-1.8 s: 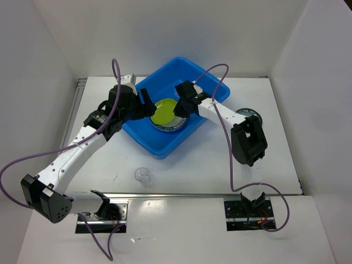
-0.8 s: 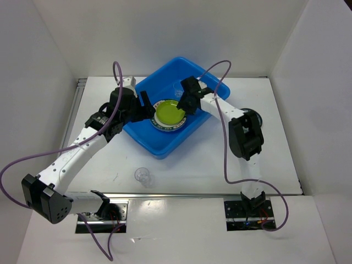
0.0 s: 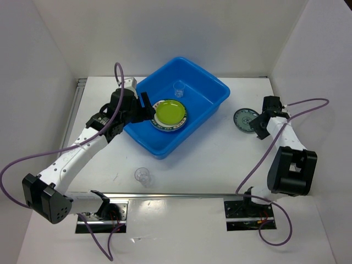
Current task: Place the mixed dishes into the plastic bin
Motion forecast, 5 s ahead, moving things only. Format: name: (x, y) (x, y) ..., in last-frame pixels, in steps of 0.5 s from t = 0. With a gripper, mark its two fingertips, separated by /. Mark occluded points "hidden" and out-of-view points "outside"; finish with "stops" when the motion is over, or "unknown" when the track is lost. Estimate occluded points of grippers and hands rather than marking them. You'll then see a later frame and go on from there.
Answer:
small blue patterned plate: (247, 120) (247, 120) (247, 120) (246, 119) (235, 113) (209, 103) (183, 95) (174, 111) (168, 115) stops
robot's left gripper: (140, 113)/(155, 111) (141, 116)/(155, 114) (142, 117)/(156, 114) (142, 118)/(157, 116) (143, 119)/(157, 116) (144, 118)/(159, 116) (145, 114)/(159, 112) (144, 114)/(159, 112) (144, 114)/(159, 112) (138, 127)/(148, 127) (128, 162)/(137, 161)
robot's right gripper: (253, 129)/(258, 136) (248, 128)/(252, 135) (247, 128)/(250, 136) (248, 129)/(249, 132) (250, 128)/(250, 128) (247, 87)/(247, 87) (195, 104)/(195, 104) (185, 113)/(185, 113) (179, 112)/(185, 114) (190, 93)/(197, 95) (202, 95)/(212, 96)

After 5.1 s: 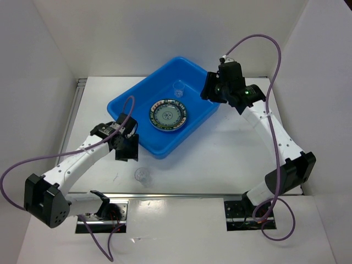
clear plastic cup: (142, 175) (142, 175) (142, 175) (142, 175) (143, 176) (145, 178) (157, 147) (172, 100) (179, 77) (178, 82) (178, 85)
robot's left gripper: (128, 160)/(137, 159) (135, 178)/(143, 176) (133, 175)/(139, 172) (134, 177)/(139, 175) (138, 179)/(139, 178) (139, 181)/(139, 181) (179, 130)/(179, 130) (173, 92)/(173, 92) (175, 80)/(175, 80) (172, 83)/(172, 83) (168, 84)/(178, 83)
robot's right gripper: (201, 94)/(212, 96) (203, 97)/(213, 98) (203, 101)/(214, 102) (205, 100)/(216, 102) (206, 99)/(218, 100) (208, 100)/(220, 101) (207, 99)/(220, 100) (216, 111)/(228, 114) (218, 120)/(230, 123) (218, 122)/(230, 126) (218, 124)/(230, 127)

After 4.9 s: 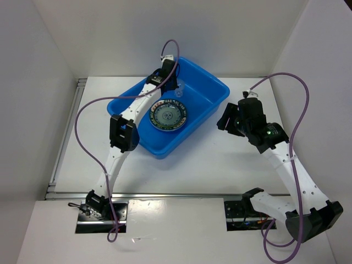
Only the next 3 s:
robot's left gripper: (172, 86)/(172, 86) (168, 75)/(181, 74) (159, 74)/(168, 73) (169, 85)/(169, 85) (179, 79)/(179, 79) (180, 81)/(180, 81) (174, 72)/(174, 72)
robot's right gripper: (219, 123)/(230, 127) (217, 126)/(229, 130) (213, 123)/(216, 124) (199, 106)/(199, 106) (204, 113)/(204, 113) (208, 114)/(208, 114) (209, 119)/(209, 119)

